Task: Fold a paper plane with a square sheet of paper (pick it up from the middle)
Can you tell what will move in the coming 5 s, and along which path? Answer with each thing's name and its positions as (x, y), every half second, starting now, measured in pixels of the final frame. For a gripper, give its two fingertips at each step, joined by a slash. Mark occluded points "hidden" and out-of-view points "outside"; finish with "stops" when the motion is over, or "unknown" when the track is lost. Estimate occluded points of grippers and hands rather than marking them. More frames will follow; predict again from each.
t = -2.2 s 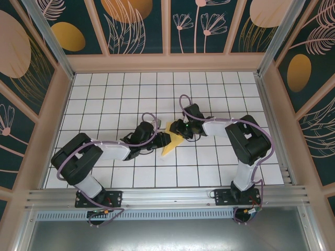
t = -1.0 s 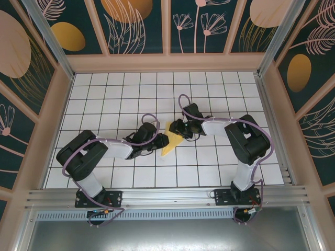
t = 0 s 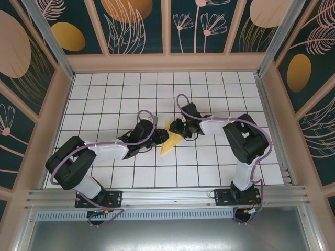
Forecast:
robot's left gripper: (164, 135)/(168, 134) (164, 141)/(169, 140) (168, 141)/(171, 140) (169, 140)/(170, 140) (169, 140)/(169, 140) (171, 141)/(172, 141) (172, 141)/(173, 141) (174, 141)/(174, 141) (175, 142)/(175, 142) (174, 142)/(176, 142) (171, 143)/(174, 142)
robot's right gripper: (172, 132)/(178, 134) (172, 132)/(177, 134) (172, 132)/(178, 134) (172, 132)/(178, 134) (171, 131)/(177, 133) (179, 132)/(185, 134) (176, 133)/(183, 136) stops

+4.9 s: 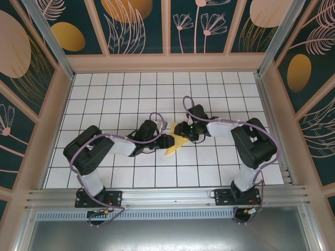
robot's right gripper: (176, 134)/(184, 137) (176, 133)/(184, 137) (175, 133)/(184, 136) (175, 133)/(183, 137) (174, 133)/(183, 137) (174, 133)/(183, 136) (175, 134)/(183, 136) (177, 134)/(183, 136) (177, 135)/(183, 136) (176, 133)/(182, 135) (176, 133)/(177, 133)

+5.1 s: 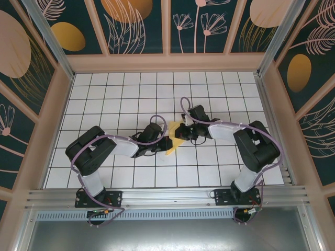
robot's left gripper: (172, 145)/(172, 145) (172, 145)/(172, 145) (172, 145)/(172, 145) (172, 145)/(172, 145) (172, 145)/(172, 145) (172, 145)/(172, 145) (172, 145)/(172, 145) (167, 152)/(167, 152) (166, 143)/(168, 143) (168, 144)/(170, 143) (164, 140)/(169, 139)
robot's right gripper: (175, 136)/(175, 136) (174, 139)/(174, 139) (185, 125)/(186, 126) (173, 133)/(174, 133) (179, 126)/(179, 126) (184, 120)/(184, 120) (174, 136)/(174, 136) (173, 136)/(173, 136) (173, 136)/(173, 136) (171, 135)/(173, 135) (173, 128)/(176, 129)

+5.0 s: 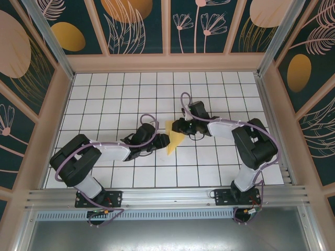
robot's left gripper: (165, 141)/(169, 139) (169, 137)/(174, 136) (171, 136)/(172, 136) (167, 138)/(168, 137) (167, 137)/(168, 137) (169, 138)/(171, 137) (172, 138)/(172, 138) (170, 138)/(173, 137) (164, 135)/(167, 134) (170, 139)/(173, 139) (168, 142)/(170, 141)

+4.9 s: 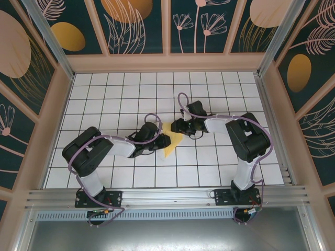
robot's left gripper: (168, 142)/(170, 141) (167, 142)/(169, 141) (168, 142)/(169, 142) (168, 142)/(168, 142) (168, 142)/(168, 142) (171, 142)/(172, 142) (170, 147)/(171, 147) (168, 154)/(168, 153) (166, 155)/(167, 155) (164, 156)/(164, 156) (146, 140)/(158, 137)
robot's right gripper: (172, 130)/(178, 132) (171, 131)/(178, 132) (172, 131)/(178, 132) (170, 126)/(173, 127) (169, 135)/(169, 135) (169, 135)/(170, 136) (169, 136)/(170, 136) (169, 136)/(170, 136) (169, 136)/(170, 136) (169, 135)/(170, 135) (176, 121)/(182, 124)

